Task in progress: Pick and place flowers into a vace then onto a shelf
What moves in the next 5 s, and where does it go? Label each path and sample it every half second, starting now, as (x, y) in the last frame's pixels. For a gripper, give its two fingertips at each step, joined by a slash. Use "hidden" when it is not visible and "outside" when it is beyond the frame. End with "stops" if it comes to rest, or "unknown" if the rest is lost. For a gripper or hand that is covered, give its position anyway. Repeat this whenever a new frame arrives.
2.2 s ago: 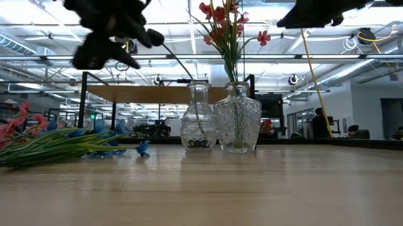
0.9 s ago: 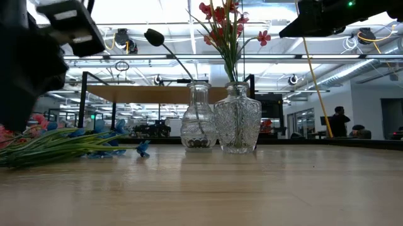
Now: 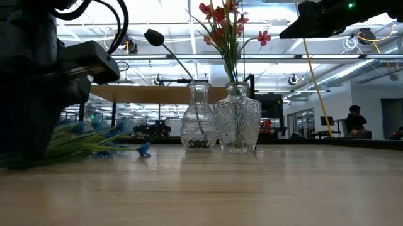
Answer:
blue flower bunch: (69, 145) (120, 94) (146, 8) (150, 2) (163, 9) (175, 15) (188, 22) (193, 34) (194, 43) (192, 50) (189, 56)
pink flower bunch: (22, 141) (63, 139) (155, 138) (169, 143) stops
small black screw: (143, 154) (158, 154) (165, 155) (172, 156) (173, 156) stops
robot's left gripper: (17, 176)/(32, 172) (109, 101)/(110, 100) (142, 19)/(142, 18) outside (177, 5)/(178, 5) (193, 26)/(193, 25) (190, 45)/(191, 44) (196, 55)/(199, 53) (192, 60)/(203, 49) (197, 30)/(209, 7) (186, 13)/outside

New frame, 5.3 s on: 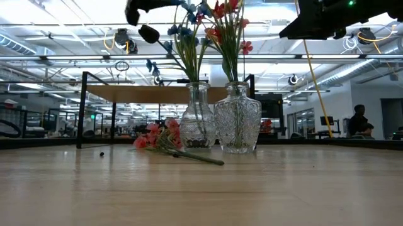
pink flower bunch: (169, 143) (169, 143) (169, 143) (169, 143) (169, 143) (169, 143) (153, 146) (155, 149) (153, 148) (142, 144) (143, 145)
small black screw: (176, 156) (176, 156) (176, 156) (176, 156) (176, 156) (176, 156) (169, 160) (221, 173) (259, 179) (258, 177) (250, 175)
small black screw: (101, 154) (101, 154) (101, 154) (101, 154) (101, 154) (101, 154) (84, 156) hidden hidden hidden hidden
robot's left gripper: outside outside outside (118, 2)/outside (118, 2)/outside (118, 3)/outside (118, 5)/outside stops
robot's right gripper: (281, 34)/(289, 36) (268, 9)/(272, 20) (218, 26)/(225, 38) (184, 82)/(195, 94) (188, 114)/(198, 122) (192, 136)/(202, 142) (220, 163)/(220, 164) (359, 197)/(358, 197) (276, 105)/(274, 109) (204, 81)/(207, 94) (195, 94)/(194, 110)

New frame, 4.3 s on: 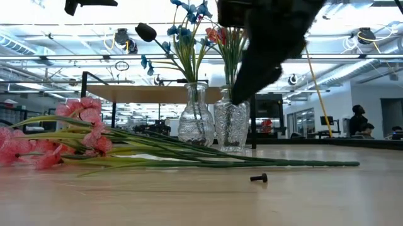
pink flower bunch: (142, 144) (142, 144) (145, 146) (151, 111) (157, 76) (164, 41) (181, 19) (194, 9) (195, 14) (194, 18) (191, 41)
small black screw: (259, 178) (257, 176) (239, 173) (242, 173) (245, 173) (248, 174) (250, 174) (252, 175) stops
robot's left gripper: (118, 4)/outside (118, 5)/outside (117, 10)/(121, 1) (117, 13)/(122, 5) (118, 14)/(122, 6) (116, 18)/(121, 11) (116, 18)/(120, 11) (116, 18)/(120, 11) (116, 18)/(120, 11) (119, 21)/(123, 14) (121, 24)/(126, 16)
robot's right gripper: (234, 85)/(234, 95) (201, 94)/(201, 109) (209, 132)/(204, 146) (216, 144)/(216, 145) (184, 99)/(184, 99) (178, 37)/(178, 38) outside (203, 8)/(203, 8) (195, 18)/(195, 18) (194, 20)/(194, 20) (190, 33)/(190, 33)

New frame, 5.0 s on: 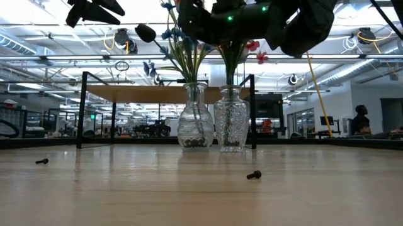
pink flower bunch: (191, 41) (187, 53) (184, 47) (184, 55) (188, 55) (187, 55) (178, 53) (165, 51) stops
robot's right gripper: (190, 33)/(190, 33) (185, 38)/(189, 39) (184, 16)/(196, 23) (179, 32)/(190, 36) (185, 32)/(196, 36) (191, 17)/(203, 21) (182, 43)/(191, 40) (191, 18)/(202, 22) (195, 12)/(208, 14) (193, 2)/(205, 4) outside

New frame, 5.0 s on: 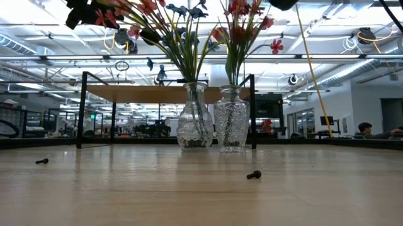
broad-shouldered textured glass vase: (232, 119) (232, 119) (232, 119) (232, 119) (232, 119) (232, 119) (232, 119) (232, 119) (230, 119) (226, 120) (223, 120)
robot's left gripper: (120, 28)/(125, 21) (120, 28)/(125, 22) (119, 31)/(124, 24) (118, 32)/(123, 25) (104, 49)/(109, 43) (101, 50)/(105, 44) (94, 72)/(101, 66) stops
robot's right gripper: outside outside outside outside outside (268, 26)/(278, 30) (246, 73)/(253, 76) (239, 89)/(247, 92) (233, 92)/(244, 95) (222, 97)/(232, 101) (220, 98)/(229, 100)

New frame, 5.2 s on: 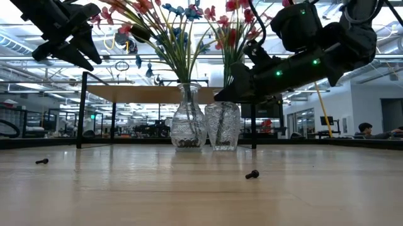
red flower bunch: (232, 59) (234, 40) (237, 21) (238, 7) (237, 4) (231, 15) (220, 27) stops
broad-shouldered textured glass vase: (223, 120) (230, 99) (237, 78) (241, 59) (240, 48) (235, 61) (231, 68) stops
robot's left gripper: (95, 71)/(102, 65) (94, 71)/(102, 65) (94, 71)/(102, 65) (94, 71)/(102, 65) (94, 71)/(102, 65) (94, 71)/(102, 66) (93, 72)/(101, 66) (94, 73)/(101, 67) (89, 60)/(99, 47) (108, 48)/(120, 28) (127, 74)/(145, 50)
robot's right gripper: (221, 98)/(227, 100) (220, 79)/(227, 82) (235, 53)/(241, 56) (242, 37)/(248, 40) (238, 30)/(245, 32) (233, 46)/(239, 49) (230, 53)/(238, 57) (227, 50)/(239, 57) (233, 35)/(244, 44) (250, 7)/(259, 20) (254, 11)/(263, 24)

